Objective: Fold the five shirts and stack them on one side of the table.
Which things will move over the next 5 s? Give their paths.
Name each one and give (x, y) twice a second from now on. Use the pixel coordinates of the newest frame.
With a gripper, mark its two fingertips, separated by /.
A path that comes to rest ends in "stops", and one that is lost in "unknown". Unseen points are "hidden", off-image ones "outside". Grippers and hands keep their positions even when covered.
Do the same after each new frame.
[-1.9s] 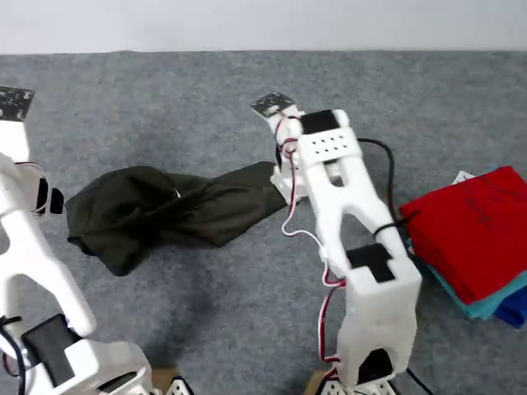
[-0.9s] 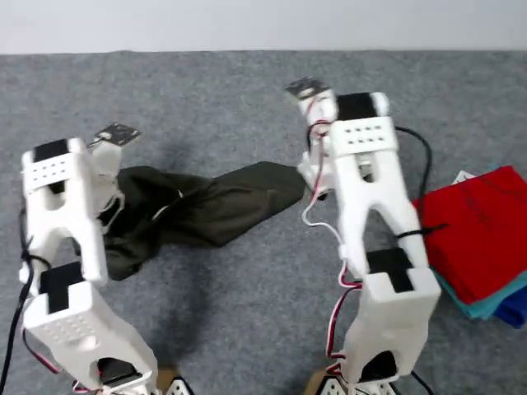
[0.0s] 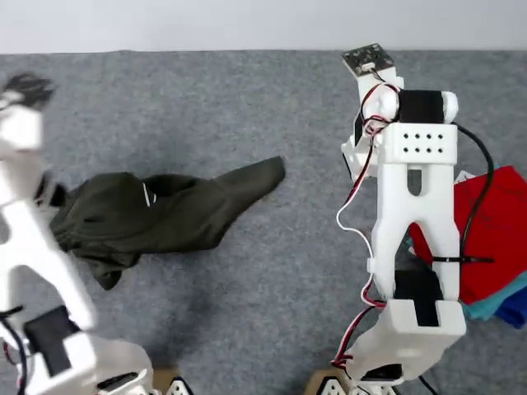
dark green T-shirt: (152, 214) (148, 216) (148, 216) (148, 216) (150, 210) (156, 200) (159, 197) (153, 233) (151, 245) stops
left gripper: (59, 204)/(62, 193) (195, 182)/(205, 167) (235, 186)/(248, 165) (248, 190)/(259, 174) (246, 158)/(250, 152) (207, 125)/(212, 119) (125, 137)/(129, 129) (66, 235)/(68, 225) (71, 258)/(72, 250) (73, 260)/(74, 252) (76, 261)/(77, 253)
right gripper: (362, 181)/(349, 166) (376, 207)/(364, 193) (384, 221)/(371, 206) (384, 221)/(371, 206) (384, 221)/(371, 206) (374, 223)/(362, 208) (349, 225)/(337, 211) (298, 235)/(285, 222) (219, 280)/(207, 262) (203, 273)/(198, 267) (208, 238)/(204, 233)

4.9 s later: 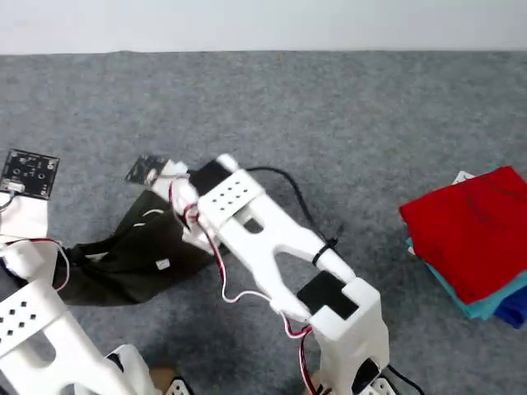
dark green T-shirt: (153, 245) (155, 243) (148, 179) (177, 213) (207, 246) (228, 248) (239, 216) (250, 176) (263, 151) (274, 134) (284, 126)
left gripper: (76, 261)/(77, 253) (77, 261)/(78, 253) (59, 158)/(61, 150) (59, 166)/(62, 158) (59, 174)/(62, 166) (96, 152)/(100, 147) (131, 104)/(136, 100) (151, 58)/(156, 53) (172, 33)/(177, 29) (183, 20)/(188, 16) (193, 17)/(198, 13)
right gripper: (206, 245)/(202, 240) (219, 209)/(215, 204) (265, 107)/(260, 103) (315, 149)/(310, 145) (364, 191)/(359, 187) (369, 186)/(364, 182) (358, 141)/(353, 137) (366, 94)/(361, 91) (378, 64)/(373, 60) (391, 44)/(386, 41) (406, 39)/(401, 36)

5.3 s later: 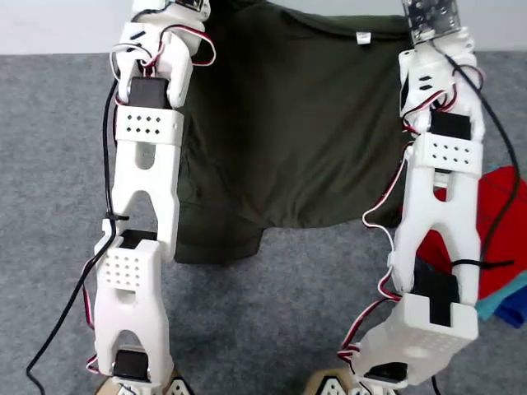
dark green T-shirt: (290, 125) (282, 150) (270, 179) (270, 183) (271, 191) (273, 192) (273, 191) (273, 191) (273, 191) (266, 192) (258, 192)
left gripper: (202, 18)/(207, 14) (196, 75)/(200, 70) (186, 137)/(189, 132) (175, 172)/(178, 167) (173, 208)/(177, 203) (172, 216)/(178, 209) (160, 201)/(173, 190) (153, 173)/(168, 158) (165, 168)/(181, 155) (158, 169)/(172, 158) (151, 171)/(163, 162)
right gripper: (413, 41)/(408, 38) (401, 91)/(396, 87) (385, 151)/(380, 147) (384, 182)/(379, 178) (389, 187)/(384, 183) (401, 189)/(393, 182) (418, 188)/(405, 173) (379, 179)/(366, 168) (375, 183)/(365, 173) (380, 186)/(370, 177) (384, 190)/(374, 181)

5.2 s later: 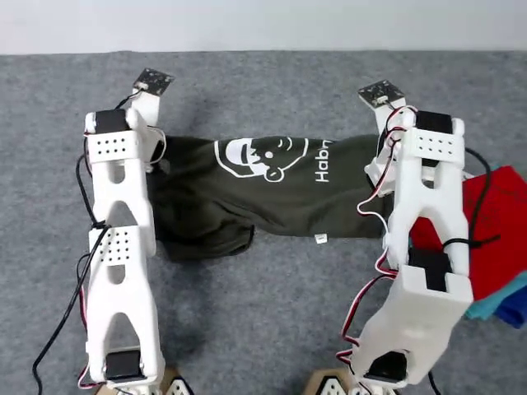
dark green T-shirt: (255, 193) (254, 193) (254, 193) (254, 193) (255, 190) (256, 188) (257, 186) (259, 184) stops
left gripper: (148, 171)/(159, 163) (128, 152)/(141, 141) (107, 133)/(124, 118) (95, 139)/(111, 124) (87, 144)/(102, 129) (88, 148)/(103, 134) (90, 152)/(105, 138) (92, 157)/(106, 143) (94, 161)/(108, 146) (91, 157)/(106, 142) (87, 152)/(102, 137)
right gripper: (385, 191)/(376, 183) (372, 184)/(361, 175) (359, 178)/(345, 168) (359, 172)/(347, 165) (356, 163)/(347, 158) (357, 154)/(347, 148) (357, 156)/(347, 151) (354, 156)/(346, 151) (353, 151)/(344, 146) (346, 158)/(336, 150) (343, 170)/(332, 161)

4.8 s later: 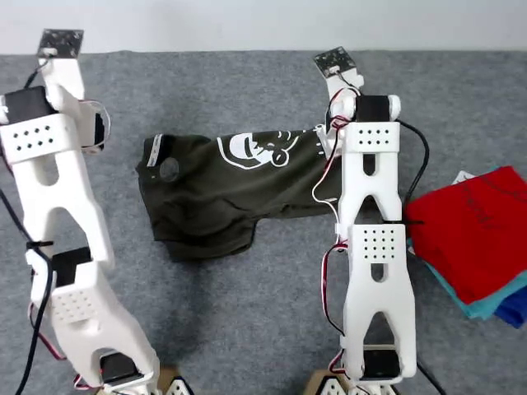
left gripper: (87, 151)/(102, 136) (87, 154)/(102, 138) (89, 156)/(104, 142) (105, 169)/(120, 156) (141, 196)/(155, 186) (164, 214)/(177, 206) (160, 210)/(170, 204) (151, 202)/(160, 197) (152, 202)/(161, 197) (146, 202)/(155, 197) (121, 193)/(132, 185)
right gripper: (339, 160)/(328, 150) (349, 184)/(339, 178) (380, 201)/(373, 195) (386, 204)/(377, 197) (399, 222)/(389, 211) (406, 239)/(394, 225) (399, 250)/(388, 235) (354, 242)/(342, 228) (278, 228)/(265, 215) (245, 222)/(233, 209) (233, 221)/(222, 210)

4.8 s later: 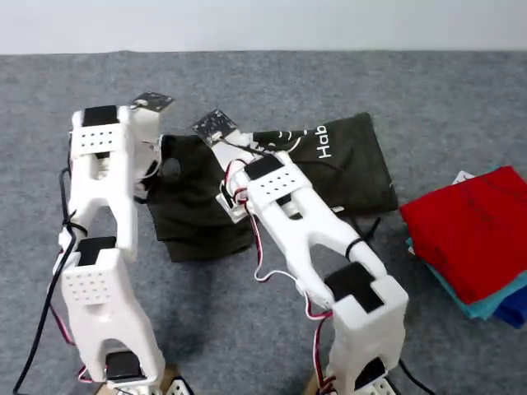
left gripper: (135, 202)/(145, 195) (100, 179)/(112, 170) (100, 179)/(112, 170) (100, 178)/(112, 168) (100, 177)/(112, 167) (100, 176)/(112, 166) (123, 188)/(134, 179) (145, 199)/(157, 191) (168, 211)/(179, 203) (169, 216)/(181, 208) (170, 219)/(181, 211)
right gripper: (240, 221)/(229, 209) (222, 222)/(212, 212) (219, 216)/(209, 206) (229, 208)/(219, 198) (238, 200)/(228, 190) (248, 193)/(238, 183) (281, 186)/(270, 175) (314, 179)/(302, 167) (348, 173)/(334, 160) (354, 178)/(341, 165) (357, 181)/(345, 168)

